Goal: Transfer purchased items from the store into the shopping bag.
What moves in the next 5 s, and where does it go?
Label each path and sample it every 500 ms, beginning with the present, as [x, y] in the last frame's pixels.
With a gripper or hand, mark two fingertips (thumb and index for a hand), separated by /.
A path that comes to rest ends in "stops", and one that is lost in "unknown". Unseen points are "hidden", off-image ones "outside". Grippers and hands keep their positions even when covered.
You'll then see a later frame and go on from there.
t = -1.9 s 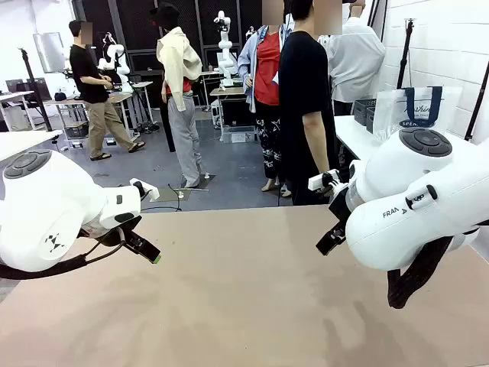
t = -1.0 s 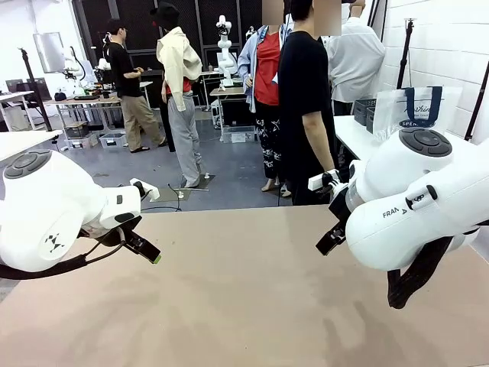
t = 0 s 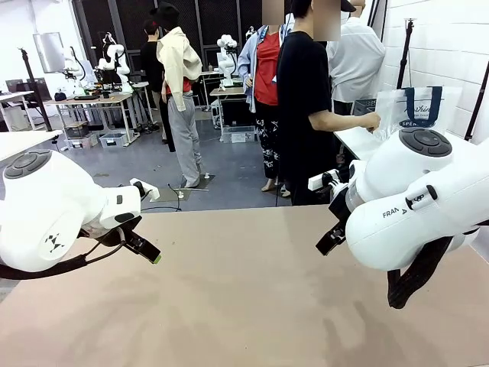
translucent shopping bag with navy handles: [416, 119] [398, 115] [379, 108] [362, 102] [329, 111] [284, 151] [261, 203] [256, 232] stops
hand on the left: [377, 115]/[379, 124] [363, 105]/[368, 112] [344, 98]/[352, 102] [322, 96]/[332, 102] [290, 106]/[300, 111] [269, 126]/[271, 132] [246, 166]/[244, 177] [239, 182]/[238, 195] [237, 177]/[236, 190] [236, 176]/[234, 190] [232, 193]/[228, 205]
hand on the right: outside outside [342, 122]/[354, 135] [325, 119]/[336, 133] [304, 145]/[306, 157] [306, 151]/[300, 167] [290, 210]/[294, 228] [287, 231]/[293, 248] [292, 201]/[299, 219] [301, 175]/[309, 193] [313, 186]/[321, 199]
robot's left gripper: [157, 261]/[133, 247] [157, 261]/[133, 247] [157, 261]/[133, 247] [157, 261]/[133, 247] [157, 261]/[133, 247] [157, 261]/[133, 247] [157, 261]/[133, 247] [157, 261]/[133, 247] [157, 261]/[133, 247] [159, 262]/[135, 248] [168, 233]/[144, 225]
robot's right gripper: [346, 235]/[321, 253] [346, 235]/[321, 253] [346, 235]/[321, 253] [346, 235]/[321, 253] [346, 235]/[321, 253] [346, 235]/[321, 253] [346, 235]/[321, 253] [346, 235]/[321, 253] [346, 235]/[321, 253] [344, 235]/[318, 252] [342, 215]/[315, 228]

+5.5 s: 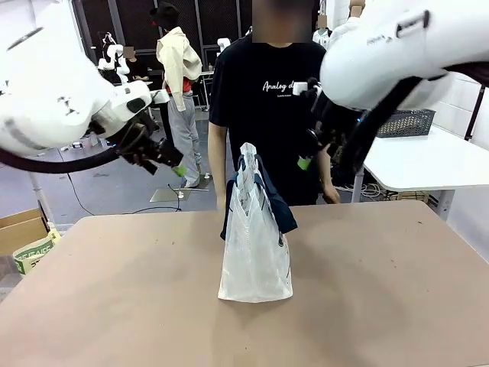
translucent shopping bag with navy handles: [256, 234] [256, 234] [256, 234] [256, 234] [256, 234] [256, 234] [256, 234] [256, 234] [256, 233] [253, 228] [251, 223]
hand on the left: [227, 209]/[223, 219] [227, 209]/[224, 219] outside [329, 184]/[327, 193] [340, 173]/[335, 183] [357, 156]/[350, 166] [375, 143]/[367, 151] [374, 141]/[365, 150] [388, 122]/[381, 134] [381, 124]/[376, 136] [374, 126]/[371, 138]
hand on the right: [325, 196]/[334, 205] [307, 188]/[314, 196] outside outside outside [370, 111]/[368, 123] [378, 112]/[374, 122] [377, 112]/[374, 122] [372, 110]/[371, 120] outside outside
robot's left gripper: [183, 175]/[157, 173] [190, 171]/[164, 169] [211, 163]/[183, 164] [231, 160]/[203, 164] [241, 165]/[214, 169] [245, 171]/[218, 176] [247, 179]/[220, 184] [246, 190]/[220, 195] [246, 191]/[222, 196] [238, 194]/[226, 196] [218, 199]/[218, 199]
robot's right gripper: [329, 157]/[301, 167] [322, 151]/[295, 160] [313, 149]/[283, 156] [292, 153]/[261, 157] [284, 156]/[253, 158] [276, 159]/[245, 161] [277, 164]/[246, 166] [280, 175]/[250, 177] [277, 178]/[249, 180] [268, 184]/[256, 184] [286, 178]/[285, 178]

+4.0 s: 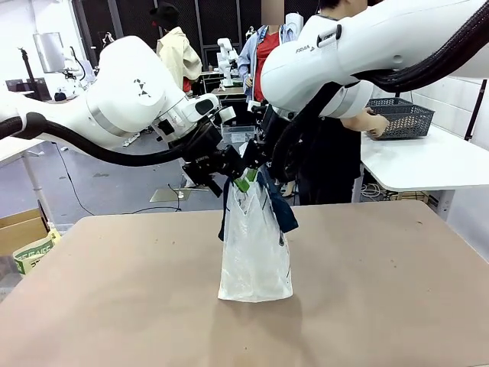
translucent shopping bag with navy handles: [256, 233] [253, 228] [251, 223] [248, 220] [247, 220] [245, 220] stops
gray plastic basket: [398, 122] [396, 125] [395, 128] [390, 139] [381, 162] [372, 186] [375, 209] [393, 229] [395, 241] stops
brown spiral notebook: hidden hidden hidden hidden hidden [354, 196] [361, 209] [376, 228] [377, 241] stops
black and red tool: hidden hidden hidden hidden hidden hidden hidden [400, 250] [403, 265] stops
yellow utility knife: hidden hidden hidden hidden hidden hidden hidden [414, 236] [417, 249] stops
hand on the left: [388, 122]/[381, 134] [381, 124]/[376, 136] [374, 126]/[371, 138] [364, 133]/[361, 146] [350, 149]/[346, 164] [336, 166]/[331, 182] [329, 182]/[325, 199] [335, 197]/[332, 215] [337, 193]/[335, 226] [339, 194]/[333, 219] [338, 191]/[332, 216]
hand on the right: [372, 110]/[371, 120] outside outside outside outside [353, 158]/[352, 168] [356, 172]/[353, 181] [358, 174]/[367, 189] [359, 185]/[369, 200] [358, 176]/[362, 191] [378, 229]/[403, 237]
robot's left gripper: [246, 191]/[222, 196] [238, 194]/[226, 196] [218, 199]/[218, 199] [196, 197]/[196, 197] [188, 200]/[188, 200] [186, 202]/[186, 202] stops
robot's right gripper: [277, 178]/[249, 180] [268, 184]/[256, 184] [286, 178]/[285, 178] [308, 181]/[308, 181] [317, 184]/[316, 184] [319, 186]/[318, 186] stops

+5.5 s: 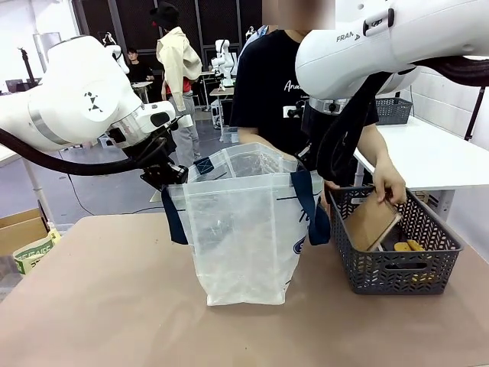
brown spiral notebook: [371, 223] [360, 170] [330, 155] [305, 141] [271, 126] [259, 163] [247, 200] [247, 233] [248, 259] stops
black and red tool: [403, 265] [403, 265] [403, 264] [403, 257] [390, 219] [340, 159] [290, 99] [260, 132] [237, 169] [242, 218] [248, 267]
yellow utility knife: [417, 249] [417, 249] [417, 249] hidden hidden hidden hidden hidden [251, 136] hidden hidden
yellow tape measure: [403, 249] [403, 249] [403, 249] hidden [386, 236] stops
hand on the left: [338, 187]/[329, 212] [344, 179]/[335, 190] [306, 139]/[306, 149] [291, 133]/[295, 144] [253, 109]/[260, 121] [253, 129]/[244, 140] [253, 149]/[228, 158] [239, 122]/[233, 139] [234, 103]/[241, 125] [264, 119]/[267, 136] [294, 134]/[294, 146]
hand on the right: [380, 200]/[394, 202] [361, 141]/[371, 144] [388, 239]/[413, 250] [382, 246]/[410, 260] [378, 214]/[401, 227] [334, 159]/[348, 160] [290, 104]/[295, 93] [257, 135]/[268, 139] [241, 163]/[258, 179] [297, 184]/[316, 197] [353, 205]/[373, 214]

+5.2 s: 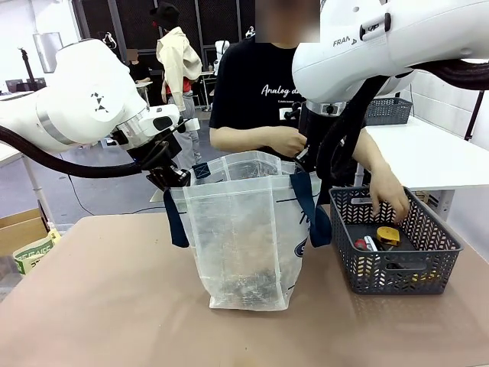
yellow tape measure: [388, 236] [388, 236] [395, 239] [402, 245] [403, 242] hidden hidden [393, 158] hidden [244, 158] [249, 193]
white marker with blue end: [372, 248] [372, 248] [373, 248] [379, 225] [386, 235] [386, 237] hidden hidden hidden hidden hidden
black pen: hidden hidden hidden hidden hidden hidden hidden hidden [250, 105] [231, 91] hidden
black cable: [397, 261] [397, 261] [400, 261] [404, 261] [406, 257] [410, 248] [406, 207] [399, 161] hidden [244, 167] hidden
hand on the left: [306, 141]/[304, 151] [373, 238]/[359, 246] [370, 238]/[363, 249] [379, 221]/[368, 238] [381, 242]/[372, 253] [383, 247]/[372, 255] [354, 202]/[347, 210] [296, 128]/[298, 139] [251, 92]/[255, 103] [232, 78]/[235, 91] [258, 91]/[261, 104]
hand on the right: [375, 213]/[397, 221] [381, 231]/[399, 245] [384, 246]/[408, 248] [391, 249]/[414, 255] [394, 247]/[414, 251] [396, 239]/[413, 242] [390, 201]/[408, 205] [384, 156]/[404, 164] outside [245, 166]/[259, 173] [292, 190]/[309, 200]

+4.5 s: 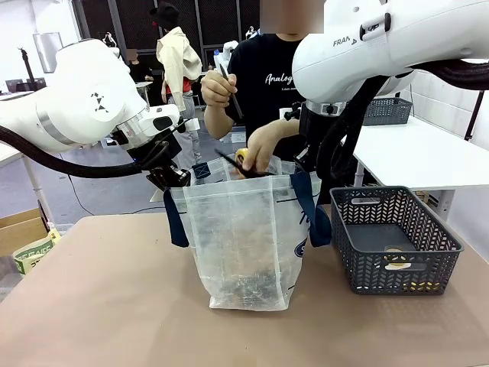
yellow tape measure: [244, 158] [249, 193] [254, 228] [258, 256] stops
roll of tape: [397, 258] [397, 258] [397, 258] [397, 258] [398, 259] [395, 254] [392, 248] [390, 242] [391, 192] [348, 135] [274, 125]
yellow-handled scissors: hidden hidden hidden hidden hidden hidden hidden [369, 255] [379, 231] [311, 157] [237, 132]
white marker with black cap: hidden hidden hidden hidden hidden hidden hidden [366, 251] [370, 223] [304, 155] [231, 133]
hand on the left: [232, 78]/[235, 91] [258, 91]/[261, 104] [283, 104]/[286, 116] [315, 136]/[316, 147] [371, 243]/[362, 252] [373, 243]/[362, 252] [376, 243]/[363, 253] [379, 243]/[363, 253] [378, 215]/[368, 226] [306, 149]/[302, 160] [239, 122]/[234, 139]
hand on the right: [245, 166]/[259, 173] [292, 190]/[309, 200] [339, 213]/[359, 226] [378, 236]/[401, 251] [384, 252]/[407, 266] [384, 248]/[405, 260] [383, 245]/[403, 253] [382, 242]/[400, 247] [384, 190]/[404, 199] [344, 130]/[357, 148] [277, 115]/[279, 142]

